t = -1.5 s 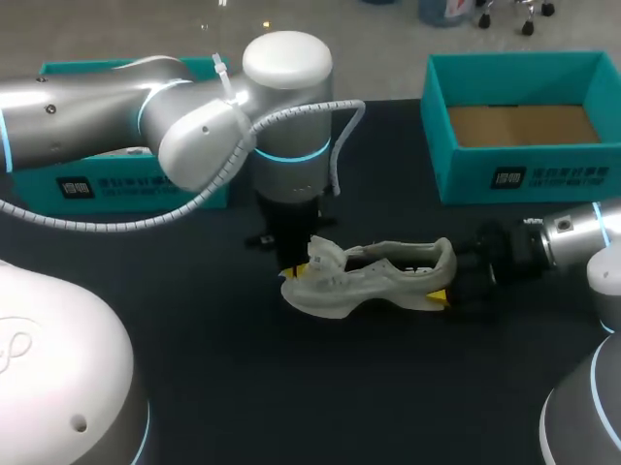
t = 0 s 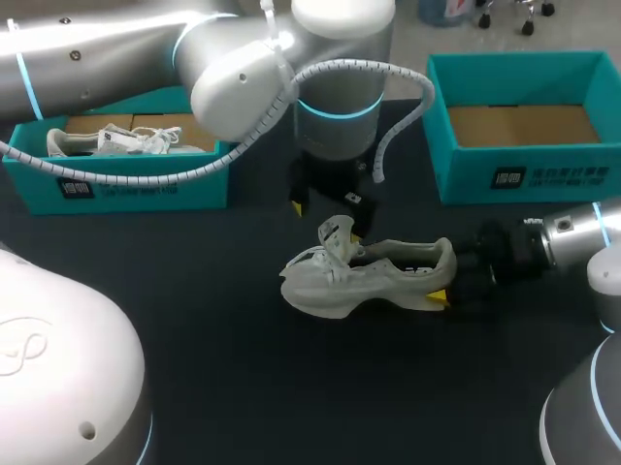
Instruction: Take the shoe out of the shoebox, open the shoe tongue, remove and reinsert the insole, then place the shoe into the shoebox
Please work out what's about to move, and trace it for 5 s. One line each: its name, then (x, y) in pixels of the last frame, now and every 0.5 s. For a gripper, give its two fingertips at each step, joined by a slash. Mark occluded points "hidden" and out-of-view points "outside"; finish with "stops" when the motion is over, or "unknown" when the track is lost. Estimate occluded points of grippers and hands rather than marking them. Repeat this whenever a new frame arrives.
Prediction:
left gripper: (300, 216)/(353, 244) (332, 214)/(352, 223) (360, 216)/(355, 209) (377, 230)/(374, 223) (394, 243)/(393, 237) (404, 260)/(403, 253) (411, 277)/(410, 270) (412, 286)/(410, 264) (415, 291)/(413, 267) (413, 289)/(412, 270) (397, 274)/(396, 263)

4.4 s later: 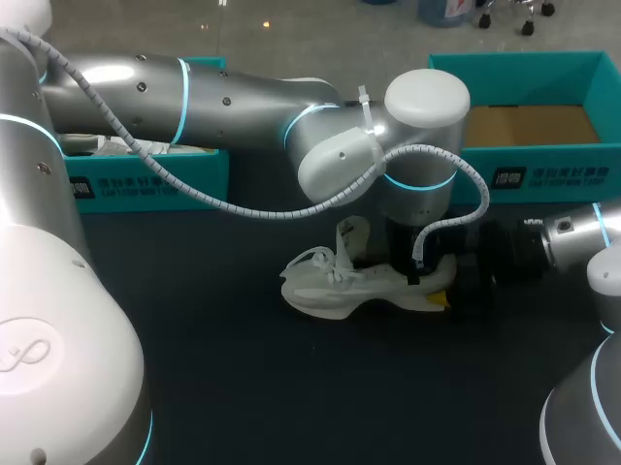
blue insole: hidden (374, 270) (375, 269) (378, 268) (384, 267) (387, 267) (387, 267) (388, 267) (390, 266) (392, 264) (396, 259)
left gripper: (416, 293)/(415, 271) (399, 275)/(398, 264) (391, 268)/(391, 260) (391, 261)/(394, 256) (399, 257)/(404, 249) (402, 265)/(408, 245) (409, 271)/(414, 244) (412, 269)/(417, 246) (414, 265)/(418, 250) (415, 262)/(419, 253) (418, 253)/(422, 248)

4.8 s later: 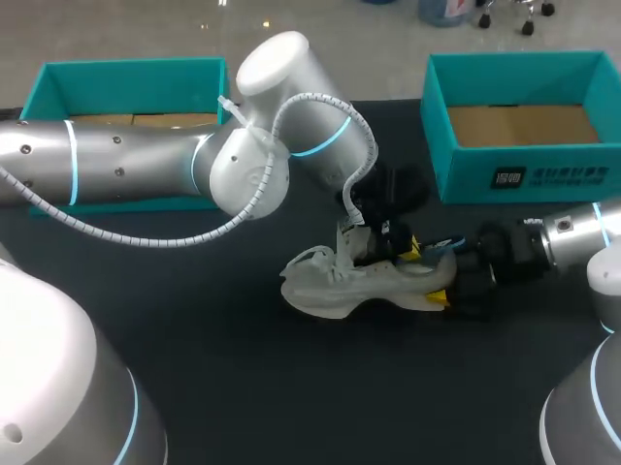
blue insole: (393, 264) (401, 253) (412, 240) (426, 225) (439, 210) (450, 196) (461, 182) (462, 168) (461, 155) (432, 159) (408, 152)
left gripper: (416, 260)/(420, 255) (420, 243)/(425, 238) (430, 226)/(435, 221) (443, 209)/(448, 203) (454, 192)/(459, 185) (462, 177)/(466, 169) (469, 161)/(473, 152) (461, 140)/(463, 131) (449, 117)/(448, 108) (420, 117)/(419, 107) (394, 111)/(393, 102)

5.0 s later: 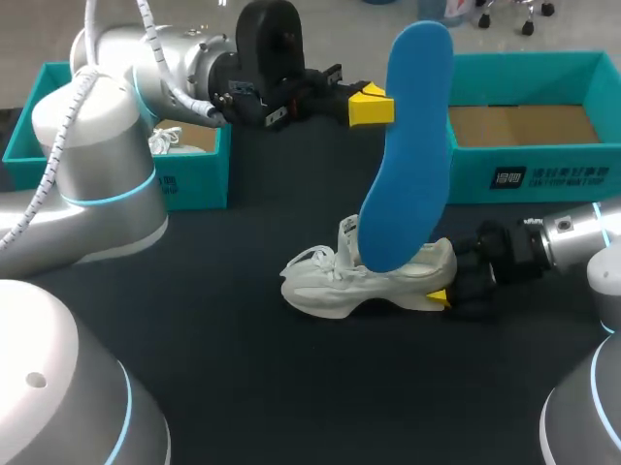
blue insole: (408, 152) (404, 142) (368, 130) (352, 127) stops
left gripper: (394, 111)/(393, 102) (383, 93)/(382, 85) (350, 84)/(348, 78) (333, 81)/(331, 75) stops
right gripper: (427, 296)/(427, 259) (427, 296)/(427, 259) (427, 296)/(427, 259) (427, 297)/(427, 258) (426, 298)/(427, 257) (425, 299)/(427, 255) (429, 291)/(430, 246) (433, 278)/(433, 233) (424, 274)/(426, 227) (420, 265)/(421, 217) (423, 262)/(418, 215)

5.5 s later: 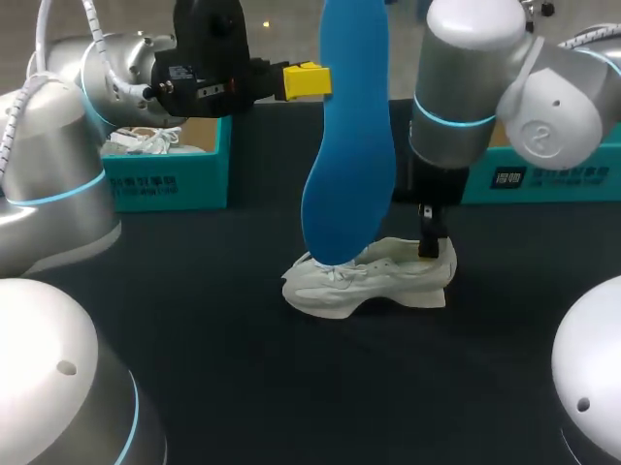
white sneaker: (369, 275) (369, 275) (369, 275) (369, 275) (369, 275) (369, 275) (369, 275) (369, 275) (372, 267) (373, 249) (369, 239)
right gripper: (426, 260)/(414, 212) (429, 261)/(415, 214) (434, 262)/(412, 216) (432, 258)/(415, 212) (431, 256)/(410, 211) (399, 255)/(389, 211) (394, 259)/(388, 224) (396, 258)/(392, 240) (398, 252)/(398, 244) (398, 242)/(401, 238) (393, 238)/(398, 236)

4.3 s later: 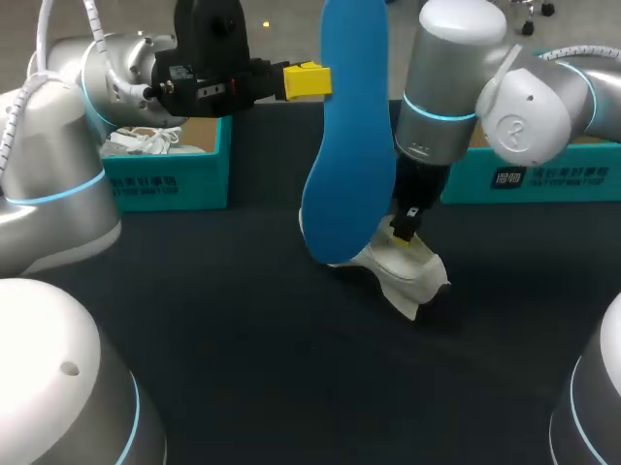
white sneaker: (375, 254) (371, 243) (368, 241) (366, 254) (364, 266) stops
blue insole: (350, 127) (350, 127) (350, 127) (350, 127) (350, 127) (350, 127) (350, 127) (350, 128) (347, 127) (326, 99) (320, 103)
left gripper: (331, 81)/(329, 76) (331, 81)/(329, 76) (331, 81)/(329, 76) (331, 81)/(329, 76) (331, 81)/(329, 76) (331, 81)/(329, 76) (331, 81)/(329, 76) (332, 83)/(330, 77) (332, 86)/(330, 78) (316, 64)/(316, 54) (312, 84)/(314, 74)
right gripper: (400, 244)/(403, 238) (395, 240)/(400, 236) (390, 243)/(397, 241) (385, 256)/(395, 255) (380, 269)/(393, 269) (405, 241)/(386, 219) (420, 221)/(394, 198) (425, 209)/(405, 182) (442, 188)/(437, 150) (446, 181)/(444, 141) (447, 179)/(445, 139)

